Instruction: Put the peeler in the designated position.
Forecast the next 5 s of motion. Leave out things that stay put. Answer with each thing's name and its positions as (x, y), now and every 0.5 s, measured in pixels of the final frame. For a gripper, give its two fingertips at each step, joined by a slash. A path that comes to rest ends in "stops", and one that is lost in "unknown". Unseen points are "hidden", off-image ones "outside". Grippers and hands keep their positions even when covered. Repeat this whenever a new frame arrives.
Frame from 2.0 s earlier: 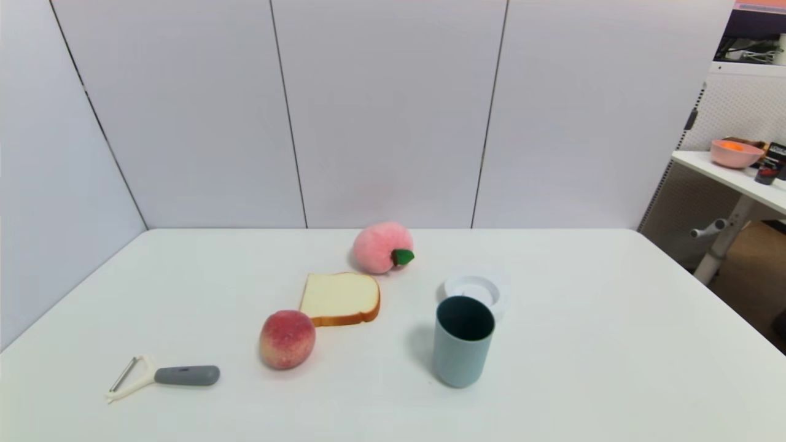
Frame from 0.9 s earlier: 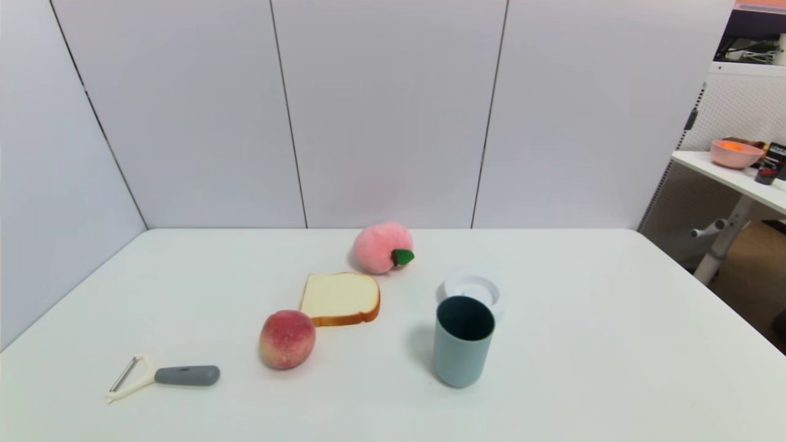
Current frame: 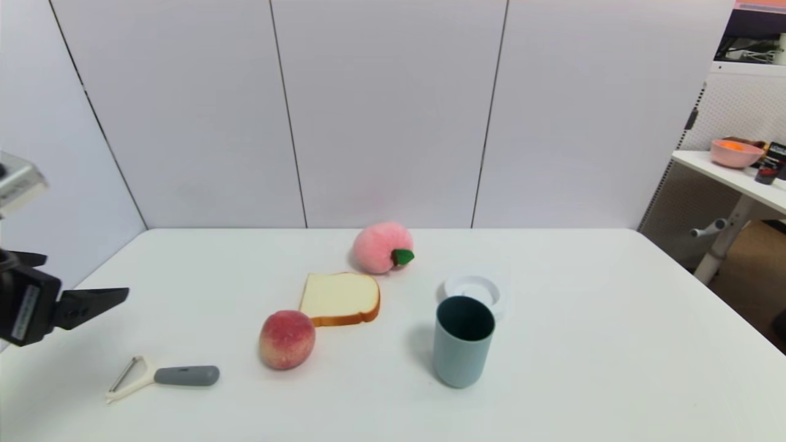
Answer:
white peeler with gray handle: (163, 378) (163, 378) (163, 378) (163, 378) (163, 378) (163, 378) (163, 378) (163, 378) (166, 368) (204, 299) (298, 208)
robot's left gripper: (36, 261)/(119, 296) (151, 312)/(156, 382) (152, 340)/(116, 422) (177, 338)/(141, 411) (195, 343)/(161, 412) (195, 345)/(161, 413) (198, 343)/(164, 411) (192, 356)/(172, 396) (184, 370)/(179, 381) (209, 294)/(206, 304) (320, 197)/(321, 206)

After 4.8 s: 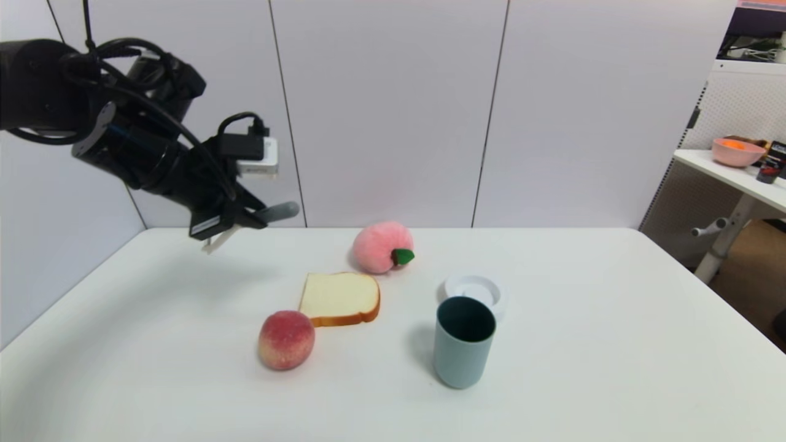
white peeler with gray handle: (250, 222) (368, 187) (452, 179) (454, 197) (457, 215) (459, 233) (453, 240) (446, 248) stops
robot's left gripper: (267, 214)/(267, 223) (382, 178)/(384, 187) (460, 172)/(463, 180) (478, 199)/(482, 207) (474, 224)/(477, 231) (471, 221)/(475, 228) (469, 216)/(475, 228) (463, 201)/(481, 232) (454, 164)/(479, 206) (313, 123)/(351, 182) (49, 264)/(115, 345)

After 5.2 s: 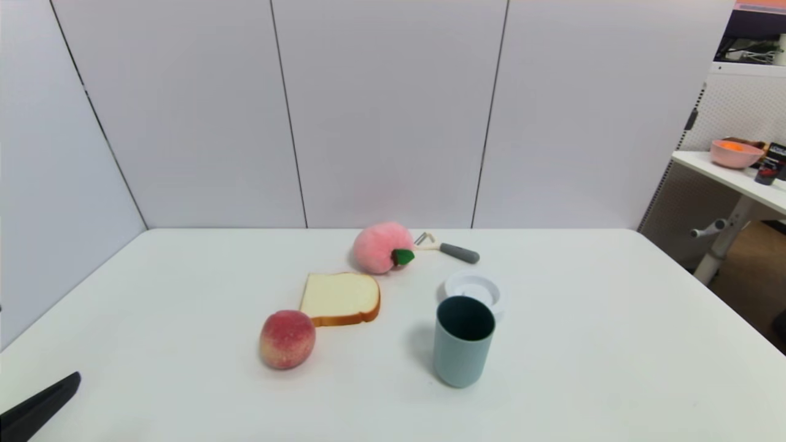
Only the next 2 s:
robot's left gripper: outside/(66, 387) outside outside outside outside

